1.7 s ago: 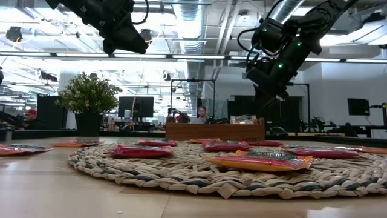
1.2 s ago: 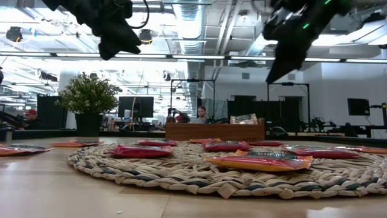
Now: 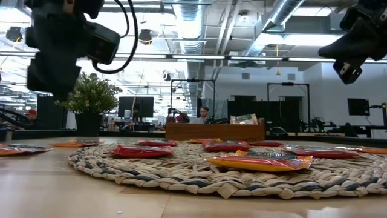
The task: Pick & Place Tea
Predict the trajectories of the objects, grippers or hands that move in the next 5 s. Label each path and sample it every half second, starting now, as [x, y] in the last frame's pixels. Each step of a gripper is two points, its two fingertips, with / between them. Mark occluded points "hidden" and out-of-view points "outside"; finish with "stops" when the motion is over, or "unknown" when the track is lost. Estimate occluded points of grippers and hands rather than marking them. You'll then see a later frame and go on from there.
beige tea packet: hidden hidden hidden hidden hidden hidden hidden hidden hidden [27, 90] [147, 39]
robot's left gripper: [65, 98]/[68, 86] [8, 90]/[10, 75] outside outside outside outside outside outside outside [8, 80]/[8, 80] [158, 37]/[158, 37]
robot's right gripper: [319, 54]/[319, 54] [320, 54]/[320, 54] [320, 54]/[320, 54] [320, 55]/[320, 55] [320, 55]/[320, 55] [320, 55]/[320, 55] [320, 55]/[320, 55] [321, 56]/[321, 56] [321, 56]/[321, 56] [321, 52]/[321, 52] [314, 13]/[313, 16]

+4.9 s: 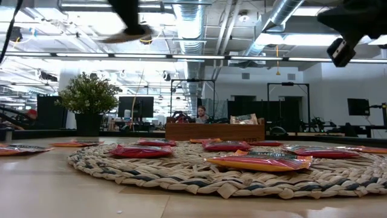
beige tea packet: [128, 36] [198, 47] [217, 50] [218, 54] [218, 55] [219, 58] [222, 66] [231, 79] [240, 94] [245, 106] [243, 112]
robot's left gripper: [138, 37]/[138, 37] [211, 44]/[211, 44] [220, 45]/[220, 45] [218, 50]/[218, 50] [218, 50]/[218, 50] [219, 51]/[219, 51] [215, 49]/[216, 51] [169, 78]/[170, 80] [162, 87]/[165, 85] [153, 70]/[157, 64] [134, 50]/[137, 41]
robot's right gripper: [318, 17]/[317, 18] [276, 14]/[274, 22] [239, 35]/[239, 43] [219, 41]/[220, 50] [219, 47]/[220, 51] [220, 50]/[220, 50] [221, 55]/[221, 55] [231, 74]/[231, 74] [248, 80]/[248, 80] [245, 97]/[245, 97] [245, 104]/[245, 104]

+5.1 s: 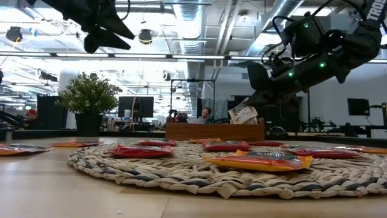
beige tea packet: [242, 113] [244, 114] [244, 117] [244, 121] [244, 121] [245, 123] stops
robot's left gripper: [131, 47]/[134, 38] [130, 48]/[133, 39] [130, 48]/[133, 39] [130, 48]/[133, 39] [129, 49]/[132, 40] [129, 49]/[132, 40] [129, 49]/[132, 40] [129, 49]/[133, 40] [130, 49]/[132, 40] [130, 49]/[132, 40] [132, 55]/[135, 46]
robot's right gripper: [245, 104]/[245, 104] [248, 105]/[248, 105] [247, 105]/[249, 106] [246, 103]/[250, 105] [235, 112]/[238, 113] [237, 113]/[240, 114] [242, 119]/[245, 121] [244, 121]/[247, 122] [240, 101]/[243, 102] [242, 103]/[243, 103] [243, 122]/[243, 122]

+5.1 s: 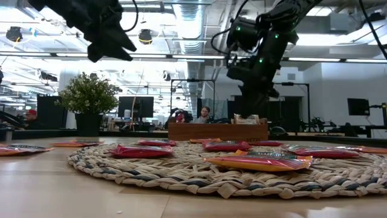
orange tea packet: [365, 150] [365, 150] [365, 150] [365, 150] [365, 150] [365, 150] [365, 150] [366, 149] [361, 148] [357, 148] [357, 148]
robot's right gripper: [242, 118]/[242, 118] [244, 125]/[244, 125] [244, 124]/[244, 124] [260, 82]/[260, 82] [323, 85]/[323, 85] [351, 113]/[345, 114] [355, 134]/[347, 132] [364, 151]/[356, 147] [354, 150]/[352, 149] [362, 141]/[362, 141] [345, 132]/[344, 132]

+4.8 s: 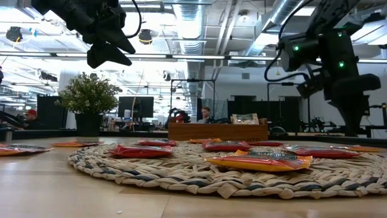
orange tea packet: [357, 148] [358, 148] [358, 146] [346, 137] [331, 105] [287, 98] [236, 99] [216, 110] [214, 114] [216, 119] [216, 121]
robot's left gripper: [132, 63]/[135, 53] [132, 63]/[135, 53] [132, 63]/[135, 53] [132, 63]/[135, 53] [133, 62]/[136, 51] [135, 60]/[137, 49] [130, 67]/[133, 58] [123, 75]/[126, 67] stops
robot's right gripper: [354, 133]/[353, 133] [348, 140]/[346, 138] [369, 156]/[365, 154] [356, 142]/[356, 142] [350, 110]/[350, 110] [268, 67]/[268, 67] [225, 86]/[225, 86] [221, 106]/[221, 106] [219, 110]/[219, 110] [220, 114]/[220, 114] [221, 117]/[220, 114]

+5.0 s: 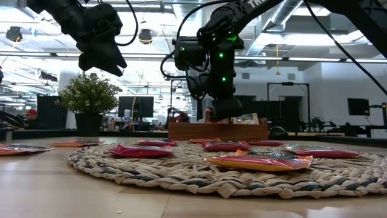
orange tea packet: [206, 141] [206, 141] [206, 141] [206, 141] [206, 141] [206, 141] [206, 141] [206, 140] [206, 139] [207, 137] [212, 131]
woven placemat: [239, 167] [239, 167] [239, 167] [239, 167] [239, 167] [239, 167] [239, 167] [239, 167] [238, 168] [236, 170] [233, 173]
robot's left gripper: [123, 75]/[126, 67] [123, 75]/[126, 67] [123, 75]/[126, 67] [120, 77]/[123, 69] [110, 84]/[113, 78] [106, 87]/[110, 81] [106, 87]/[110, 81] [106, 87]/[110, 81] [106, 87]/[111, 81] [108, 86]/[112, 80] [112, 83]/[116, 77]
robot's right gripper: [221, 117]/[220, 114] [217, 110]/[215, 106] [231, 82]/[229, 81] [220, 87]/[217, 88] [205, 109]/[203, 109] [202, 115]/[198, 116] [206, 135]/[202, 135] [205, 136]/[202, 135] [204, 144]/[201, 143] [205, 144]/[205, 144] [207, 116]/[207, 116]

